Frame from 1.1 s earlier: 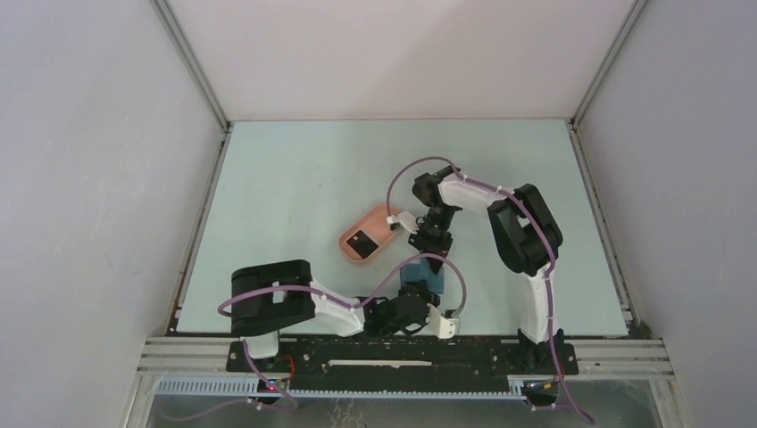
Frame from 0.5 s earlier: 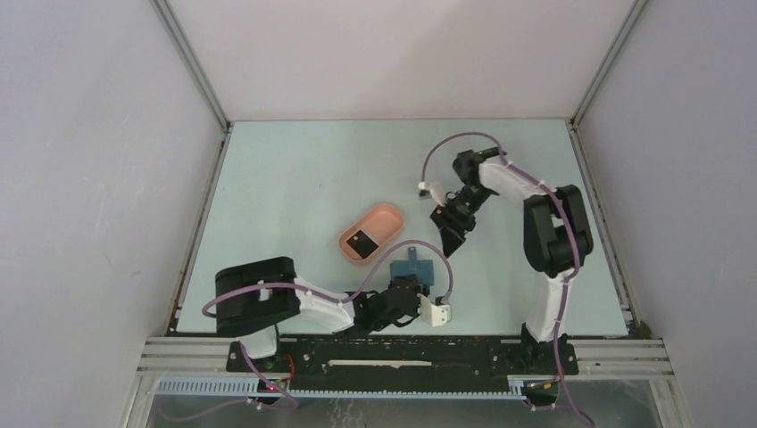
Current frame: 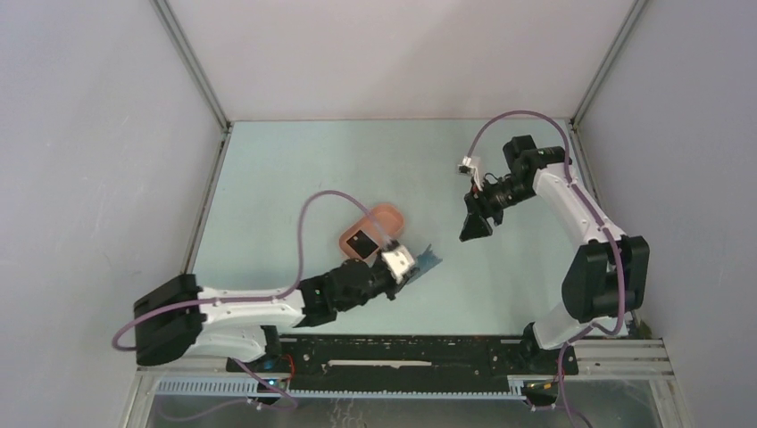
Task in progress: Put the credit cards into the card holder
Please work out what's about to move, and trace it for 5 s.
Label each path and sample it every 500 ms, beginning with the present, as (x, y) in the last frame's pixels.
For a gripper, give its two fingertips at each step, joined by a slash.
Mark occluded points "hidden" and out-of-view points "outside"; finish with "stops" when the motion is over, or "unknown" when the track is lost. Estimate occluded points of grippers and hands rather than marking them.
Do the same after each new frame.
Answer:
blue card holder: (420, 265) (425, 289) (414, 286) (412, 284) (412, 284) (412, 283) (416, 278) (424, 267) (428, 263) stops
robot's left gripper: (415, 263)/(418, 267) (416, 278)/(418, 278) (403, 280)/(405, 278) (400, 280)/(402, 278) (400, 280)/(402, 278) (400, 280)/(402, 278) (398, 278)/(403, 276) (411, 260)/(415, 260) (431, 259)/(431, 259) stops
robot's right gripper: (461, 238)/(465, 225) (461, 252)/(462, 235) (450, 261)/(455, 255) (437, 277)/(443, 274) (433, 278)/(436, 277) (432, 278)/(432, 278) (442, 264)/(442, 264) (441, 242)/(441, 242) stops

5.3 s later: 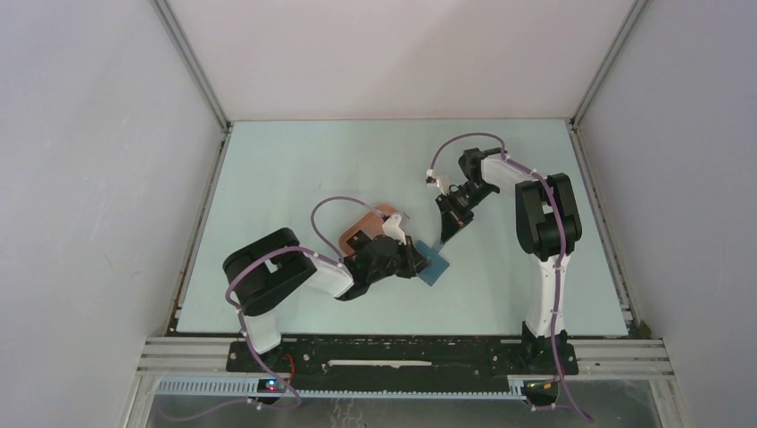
robot's left gripper: (429, 261)/(429, 261) (418, 257)/(419, 257) (419, 257)/(419, 257) (420, 257)/(420, 257) (420, 257)/(420, 257) (420, 257)/(420, 257) (420, 257)/(420, 257) (420, 258)/(420, 258) (419, 258)/(419, 258) (411, 249)/(416, 250) (333, 211)/(363, 218)
robot's right gripper: (443, 241)/(443, 241) (443, 241)/(443, 241) (438, 248)/(438, 248) (431, 259)/(431, 259) (429, 259)/(429, 259) (429, 259)/(429, 259) (429, 260)/(429, 260) (429, 260)/(429, 260) (428, 262)/(428, 262) (431, 251)/(438, 241) (507, 181)/(540, 161)

